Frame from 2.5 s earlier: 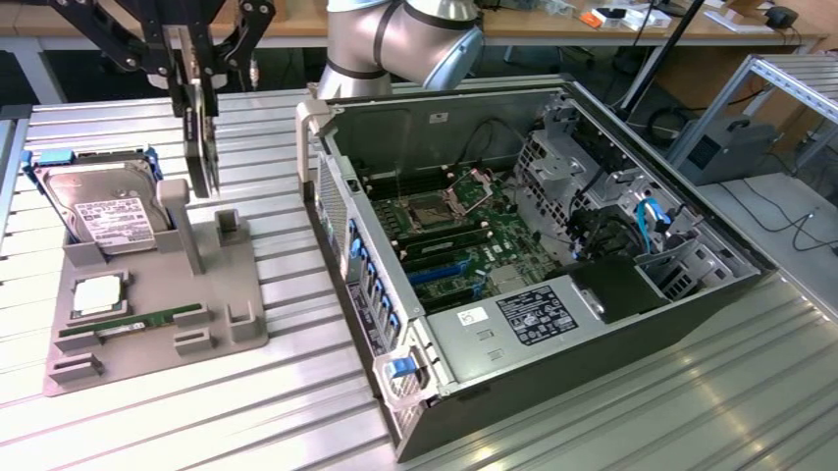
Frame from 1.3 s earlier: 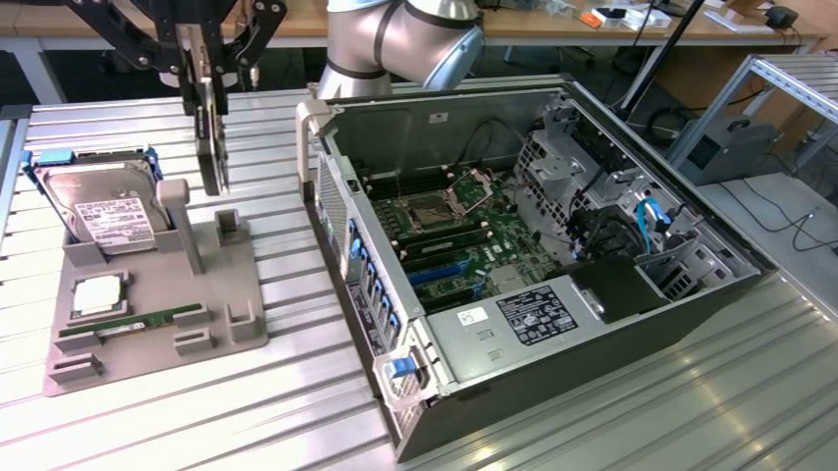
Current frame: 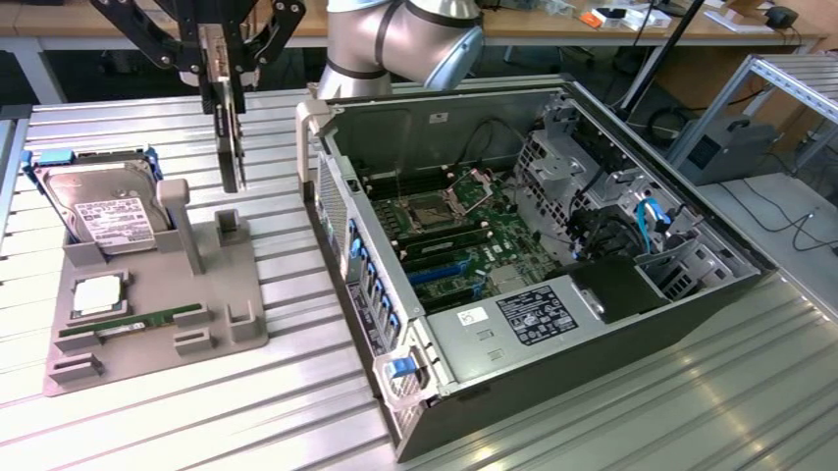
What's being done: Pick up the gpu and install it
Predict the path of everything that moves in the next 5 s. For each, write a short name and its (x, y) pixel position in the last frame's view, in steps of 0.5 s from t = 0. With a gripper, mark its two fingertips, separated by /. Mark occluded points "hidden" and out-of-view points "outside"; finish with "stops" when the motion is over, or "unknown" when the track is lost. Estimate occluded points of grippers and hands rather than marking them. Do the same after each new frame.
graphics card: (229, 130) (235, 129) (241, 128) (247, 127) (253, 127) (259, 126) (266, 126) (271, 124) (276, 124) (280, 124) (284, 123)
gripper: (239, 106)/(217, 107) (245, 106)/(223, 107) (250, 105)/(229, 106) (256, 105)/(235, 106) (261, 104)/(240, 105) (265, 104)/(244, 105) (273, 104)/(252, 104) (279, 103)/(258, 104) (283, 103)/(263, 104) (288, 103)/(267, 103) (292, 102)/(271, 103)

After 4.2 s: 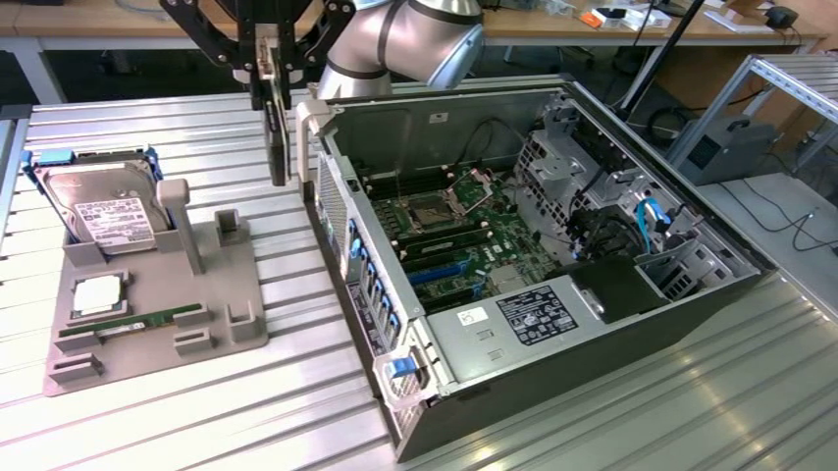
graphics card: (278, 124) (282, 123) (286, 123) (292, 123) (296, 122) (302, 122) (307, 122) (311, 121) (315, 120) (320, 120) (326, 120)
gripper: (285, 103)/(264, 104) (290, 102)/(269, 103) (294, 102)/(273, 103) (299, 102)/(279, 103) (304, 101)/(284, 102) (309, 101)/(289, 102) (313, 101)/(293, 102) (317, 101)/(297, 101) (323, 100)/(303, 101) (327, 100)/(308, 101) (333, 99)/(314, 100)

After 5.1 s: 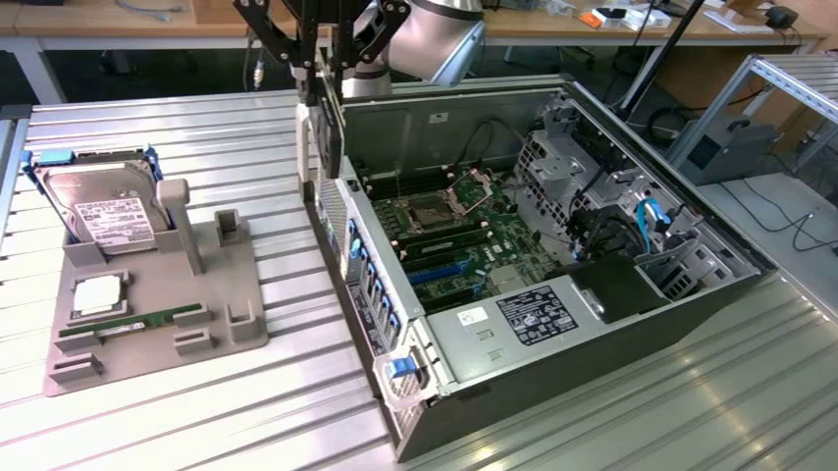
graphics card: (327, 120) (335, 119) (343, 119) (352, 119) (365, 119) (378, 119) (393, 120) (406, 122) (417, 125) (425, 127) (432, 130)
gripper: (334, 99)/(315, 100) (339, 99)/(320, 100) (349, 99)/(330, 100) (358, 99)/(340, 99) (370, 98)/(352, 99) (385, 99)/(367, 99) (395, 99)/(378, 100) (410, 103)/(394, 103) (421, 105)/(404, 106) (428, 108)/(412, 109) (436, 111)/(420, 112)

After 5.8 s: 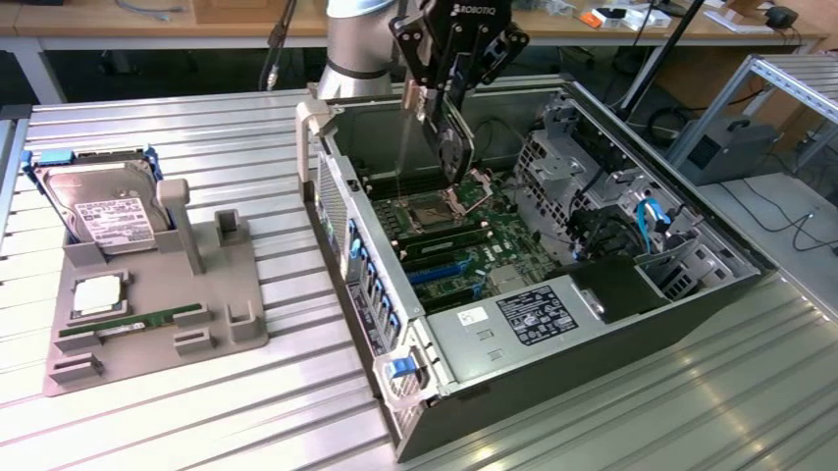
graphics card: (444, 133) (452, 135) (460, 137) (468, 138) (478, 139) (486, 139) (494, 140) (502, 141) (510, 142) (518, 143) (526, 144)
gripper: (450, 115)/(435, 116) (460, 118)/(446, 119) (467, 120)/(453, 121) (474, 121)/(460, 122) (481, 122)/(467, 123) (492, 124)/(478, 125) (498, 125)/(485, 126) (506, 126)/(493, 127) (517, 127)/(504, 128) (523, 128)/(511, 129) (531, 129)/(518, 130)

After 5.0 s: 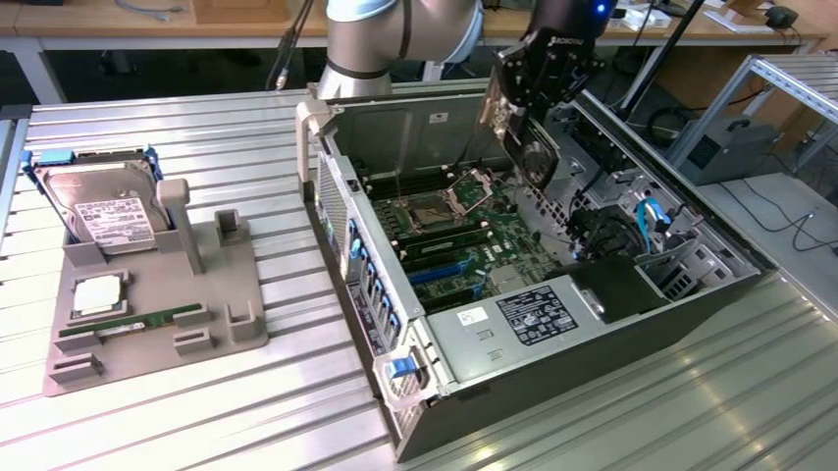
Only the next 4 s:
graphics card: (526, 144) (532, 144) (538, 145) (545, 146) (551, 147) (558, 147) (570, 148) (560, 154) (554, 157)
gripper: (531, 129)/(518, 130) (537, 130)/(525, 131) (544, 131)/(532, 132) (549, 131)/(537, 132) (555, 132)/(543, 133) (562, 132)/(550, 134) (569, 133)/(557, 134) (567, 135)/(556, 136) (553, 147)/(542, 149)

